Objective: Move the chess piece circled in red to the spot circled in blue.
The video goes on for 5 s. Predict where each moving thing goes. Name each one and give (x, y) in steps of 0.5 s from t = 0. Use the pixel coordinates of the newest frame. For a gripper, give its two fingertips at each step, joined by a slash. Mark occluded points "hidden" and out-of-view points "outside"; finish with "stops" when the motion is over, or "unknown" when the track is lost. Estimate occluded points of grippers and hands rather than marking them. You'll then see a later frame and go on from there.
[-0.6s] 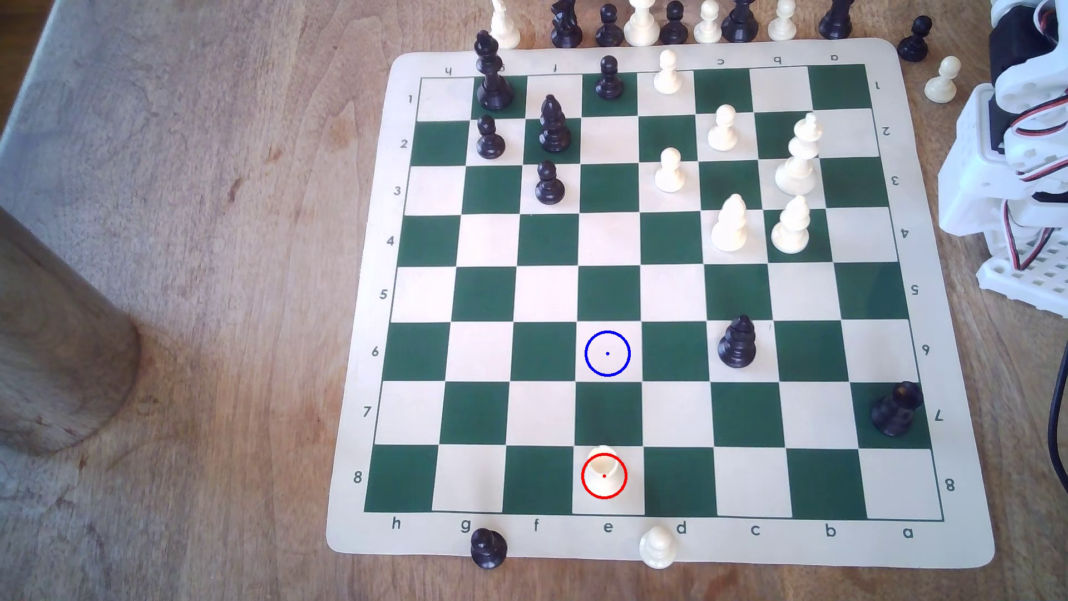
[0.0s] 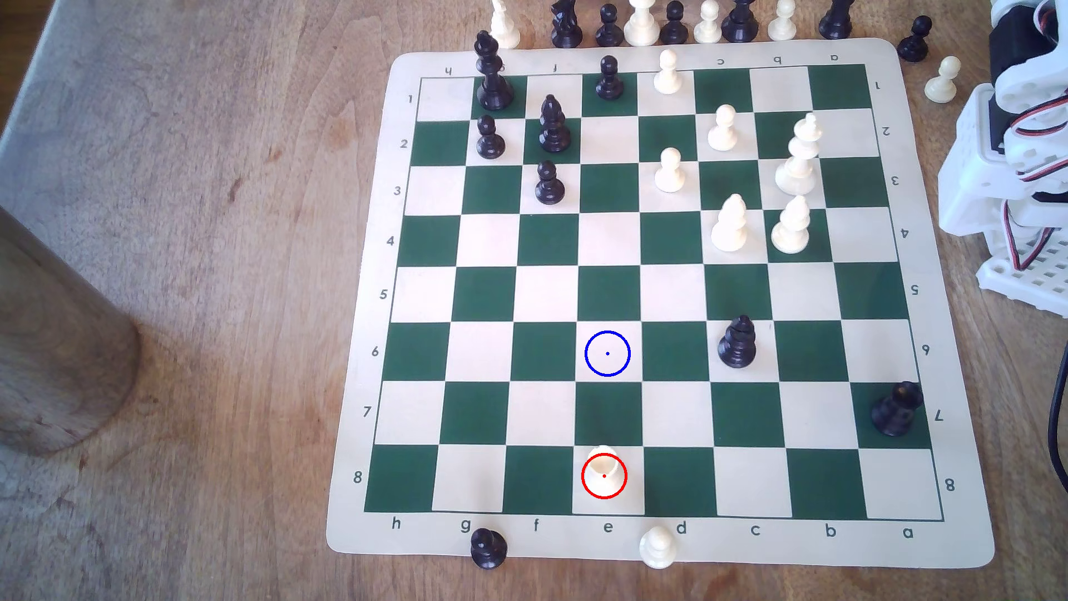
gripper: outside outside outside (719, 82)/(719, 83) (692, 311)/(707, 333) (662, 393)/(684, 426) (617, 429)/(639, 467) (600, 434)/(618, 469) (598, 456)/(616, 490) (577, 452)/(593, 484) (582, 463)/(589, 476)

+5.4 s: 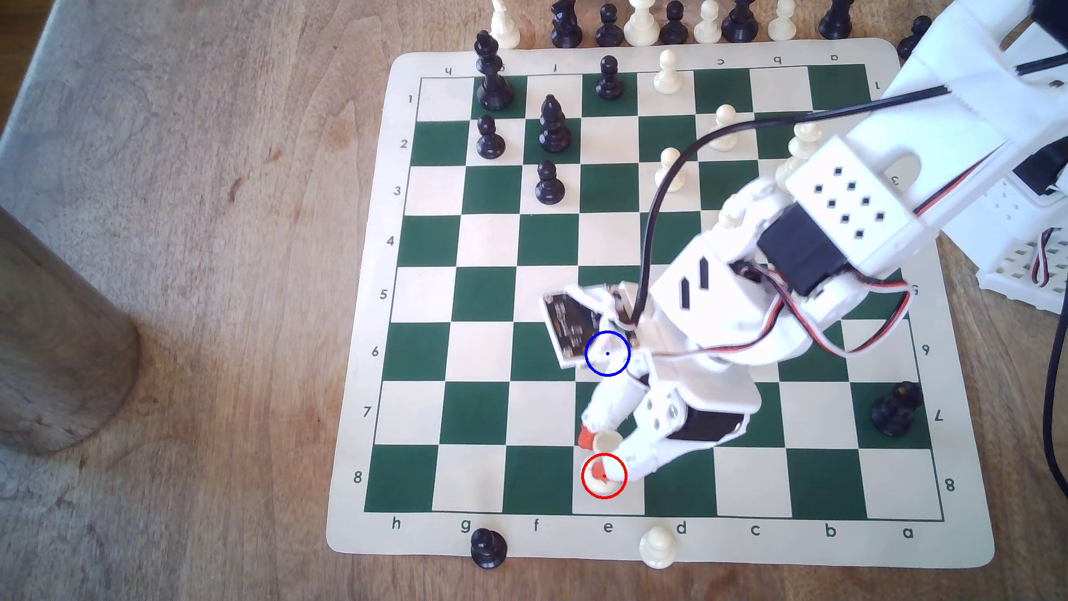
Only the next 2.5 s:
white chess piece: (606, 464) (576, 357) (608, 342) stops
gripper: (580, 463)/(585, 473) (559, 344)/(563, 355) (594, 333)/(597, 343) (597, 333)/(600, 343) (590, 342)/(593, 352) (587, 343)/(595, 370)

